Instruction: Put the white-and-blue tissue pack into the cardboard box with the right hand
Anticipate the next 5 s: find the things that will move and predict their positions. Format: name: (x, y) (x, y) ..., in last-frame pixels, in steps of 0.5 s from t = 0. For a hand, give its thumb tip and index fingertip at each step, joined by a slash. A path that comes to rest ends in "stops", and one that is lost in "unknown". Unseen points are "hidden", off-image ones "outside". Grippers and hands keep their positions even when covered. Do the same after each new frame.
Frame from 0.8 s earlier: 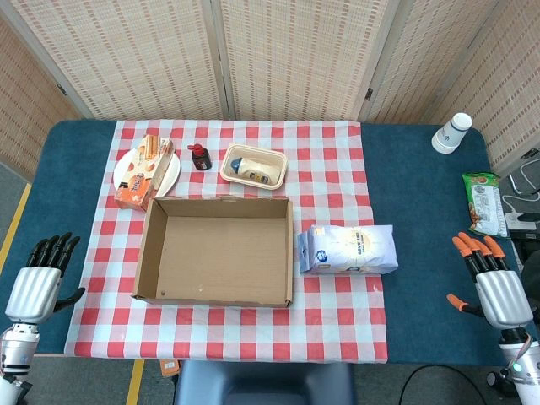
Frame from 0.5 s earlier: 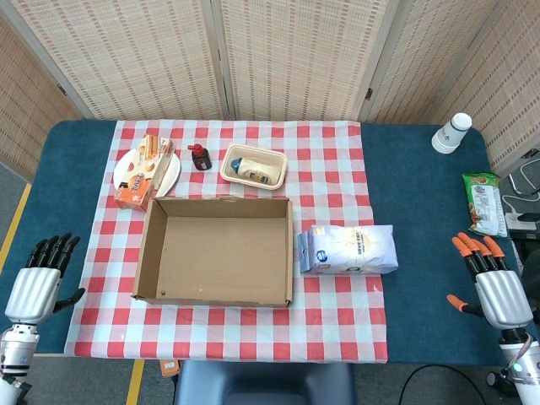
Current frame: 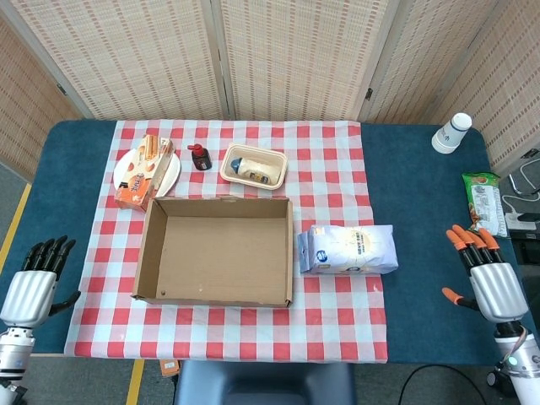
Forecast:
white-and-blue tissue pack: (348, 250) (348, 250) (348, 250) (348, 250) (348, 250) (348, 250) (348, 250) (348, 249) (354, 245) (364, 238) (354, 214)
right robot hand: (444, 290)/(448, 231) (420, 279)/(417, 218) (387, 276)/(373, 218) (363, 273)/(343, 218) (360, 271)/(340, 217) (358, 272)/(339, 220) (358, 272)/(339, 220) (357, 269)/(340, 219) (360, 265)/(348, 220) (368, 259)/(356, 213) (358, 241)/(342, 189)

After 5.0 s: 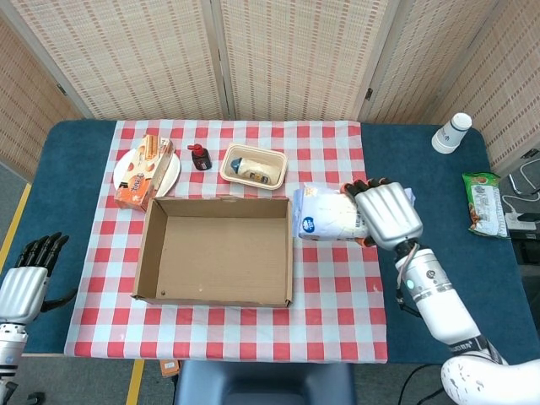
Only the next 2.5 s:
white-and-blue tissue pack: (354, 214) (284, 230) (239, 236) (220, 246) (230, 255) (230, 255)
right robot hand: (358, 241)/(342, 189) (294, 255)/(270, 205) (246, 258)/(220, 210) (226, 266)/(202, 220) (232, 261)/(200, 202) (337, 237)/(316, 174)

